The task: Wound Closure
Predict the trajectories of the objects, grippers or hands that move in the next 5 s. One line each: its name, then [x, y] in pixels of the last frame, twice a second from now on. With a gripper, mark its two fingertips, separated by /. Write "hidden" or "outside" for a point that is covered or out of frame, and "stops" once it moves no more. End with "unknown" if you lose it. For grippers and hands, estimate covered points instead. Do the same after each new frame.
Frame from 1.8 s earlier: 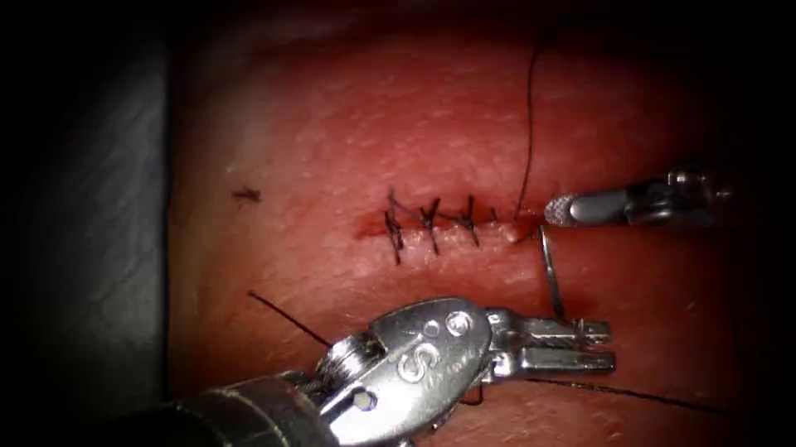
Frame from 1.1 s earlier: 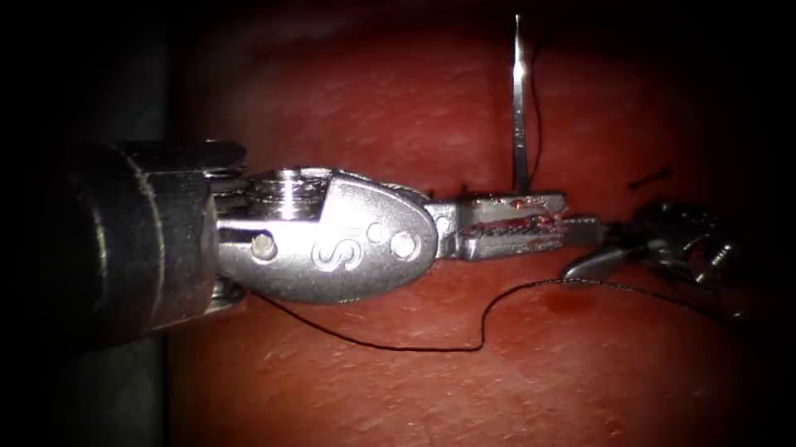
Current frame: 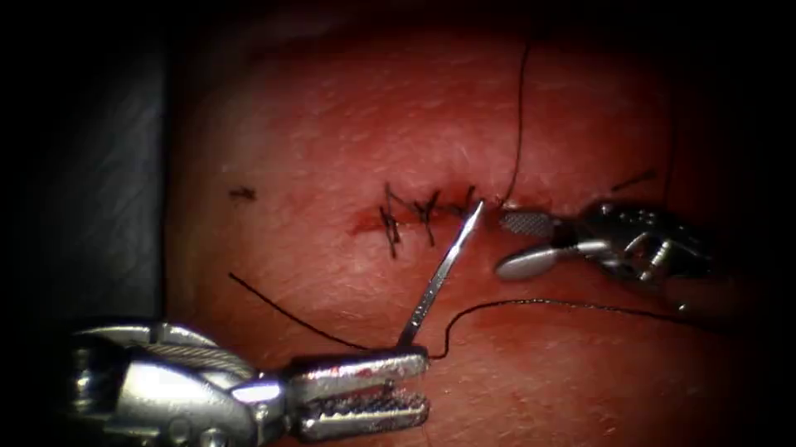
curved metal suture needle: [442, 276] [449, 235] [420, 279] [417, 327] [409, 356] [399, 375] [402, 367] [424, 320] [398, 271] [371, 222] [347, 197]
black suture thread: [522, 230] [528, 235] [529, 239] [532, 241] [534, 242] [535, 243] [534, 243] [531, 241] [522, 241] [513, 242] [509, 238]
left gripper: [427, 361]/[428, 409] [412, 322]/[411, 362] [378, 373]/[380, 406] [379, 418]/[380, 440] outside outside outside [383, 407]/[385, 439] [331, 356]/[335, 397] [279, 305]/[285, 355] [244, 275]/[251, 329]
right gripper: [501, 220]/[496, 271] [523, 210]/[520, 262] [546, 196]/[543, 246] [529, 152]/[526, 197] [539, 125]/[536, 153] [555, 101]/[554, 112] [569, 74]/[566, 89] [548, 69]/[540, 103] [528, 123]/[516, 167] [508, 177]/[492, 230] [498, 206]/[486, 245]

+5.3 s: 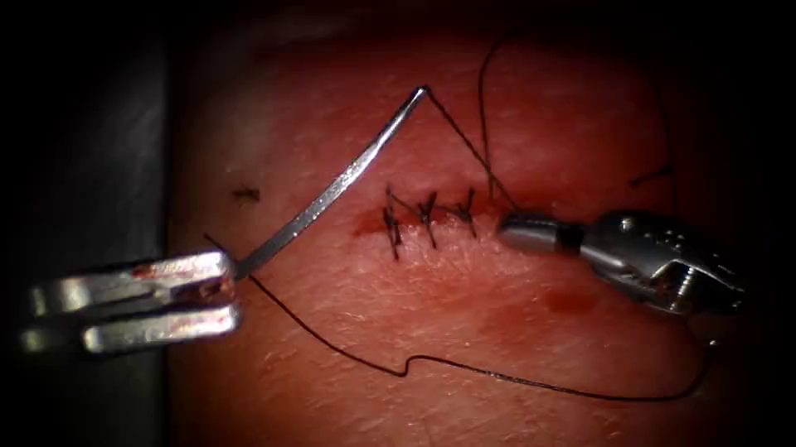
curved metal suture needle: [336, 189] [289, 120] [210, 79] [168, 57] hidden hidden hidden [159, 30] [187, 48] hidden hidden
black suture thread: [507, 236] [495, 233] [493, 211] [489, 189] [485, 174] [488, 176] [488, 202] [479, 231] [498, 206] [484, 183] [479, 174]
left gripper: [231, 264]/[238, 318] [205, 164]/[213, 205] [120, 120]/[129, 147] [75, 97]/[85, 117] outside outside outside outside [119, 73]/[128, 94] outside outside
right gripper: [501, 221]/[498, 232] [507, 348]/[504, 363] [519, 320]/[503, 384] [529, 266]/[506, 352] [525, 201]/[500, 276] [505, 223]/[485, 270] [469, 360]/[463, 375] [419, 435]/[414, 445] [541, 261]/[516, 351] [560, 253]/[538, 345] [520, 223]/[502, 308]

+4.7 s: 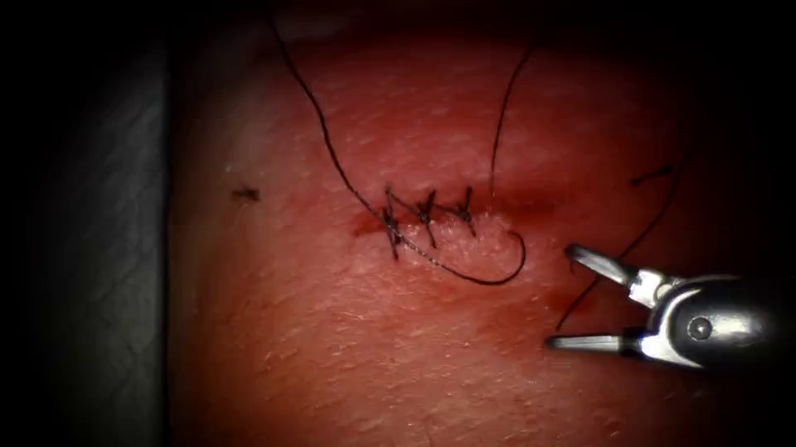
curved metal suture needle: hidden hidden hidden hidden hidden [180, 25] [183, 26] [185, 28] [190, 30] [194, 32] [197, 32]
black suture thread: [479, 174] [479, 174] [449, 205] [419, 236] [398, 255] [392, 255] [396, 255] [364, 268] [335, 279] stops
left gripper: outside outside outside outside outside [114, 53]/[122, 73] [118, 55]/[126, 75] [122, 55]/[129, 75] [129, 56]/[136, 77] [133, 58]/[141, 79] [136, 60]/[144, 81]
right gripper: [567, 250]/[547, 343] [489, 205]/[471, 286] [460, 294]/[447, 348] [430, 383]/[424, 410] [446, 371]/[437, 402] [529, 207]/[507, 288] [501, 242]/[498, 255] [512, 309]/[510, 323] outside outside outside

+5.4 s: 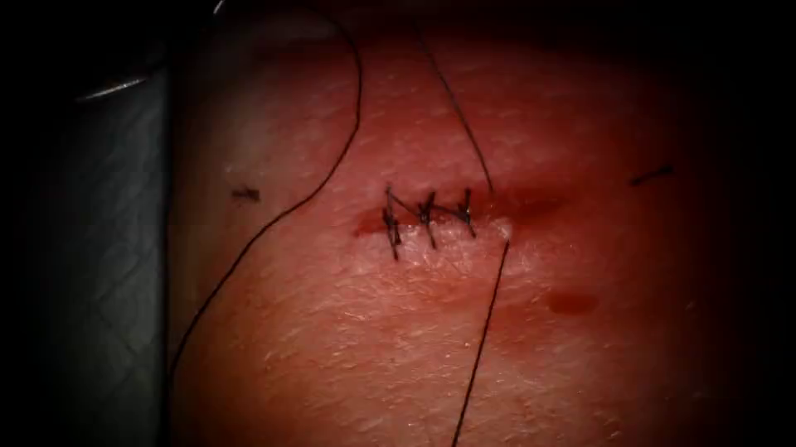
black suture thread: [345, 279] [371, 286] [400, 292] [423, 292] [418, 292] stops
right gripper: outside outside [609, 255]/[587, 356] [698, 251]/[675, 355] outside outside outside [547, 202]/[540, 282] [508, 211]/[507, 283] [489, 222]/[493, 289] [497, 224]/[502, 289]

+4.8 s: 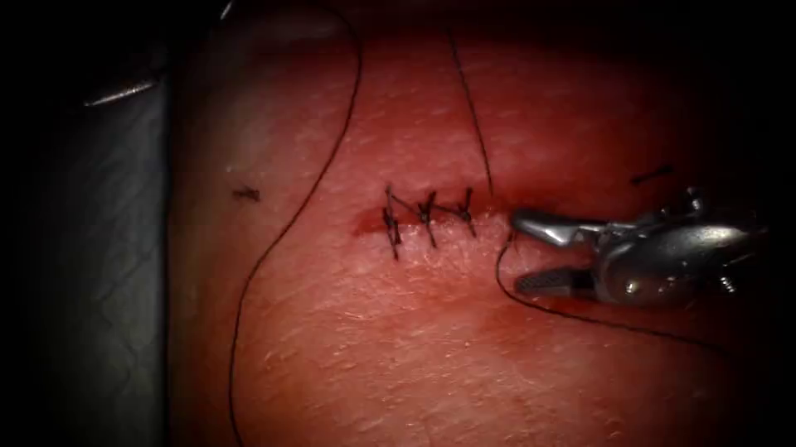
right gripper: [511, 219]/[515, 284] [476, 233]/[483, 296] [478, 273]/[480, 297] [480, 320]/[480, 331] [490, 340]/[490, 351] [517, 256]/[511, 283] [549, 147]/[534, 194] [509, 99]/[493, 141] [469, 107]/[462, 124] [474, 103]/[471, 115] [492, 89]/[487, 111]

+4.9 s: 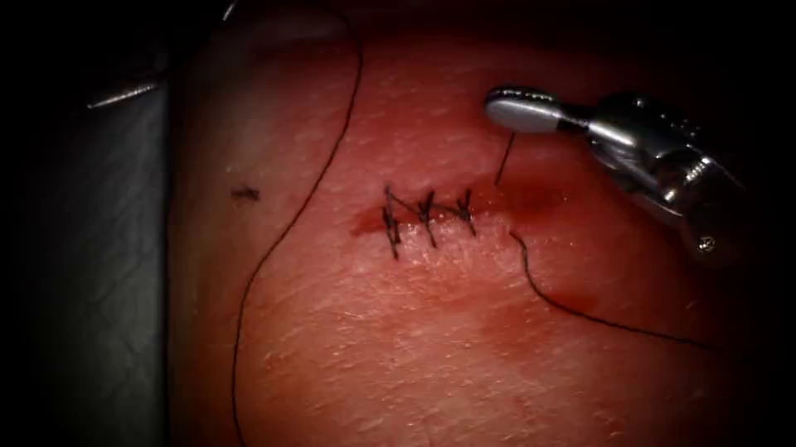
curved metal suture needle: [210, 36] [223, 34] [262, 45] [301, 56] [341, 67] stops
left gripper: [151, 65]/[158, 86] [163, 62]/[170, 83] [217, 63]/[227, 92] [271, 64]/[283, 101] [325, 65]/[340, 109] [265, 36]/[293, 128] [186, 46]/[242, 167] [153, 119]/[213, 276] [177, 236]/[233, 389] [340, 431]/[386, 445] outside
right gripper: [486, 96]/[485, 109] [512, 63]/[494, 118] [544, 62]/[527, 119] [576, 60]/[560, 120] [608, 58]/[593, 120] [600, 81]/[580, 151] [615, 74]/[588, 144] [611, 78]/[585, 150] [602, 86]/[579, 161] [596, 92]/[573, 166] [583, 96]/[558, 171]

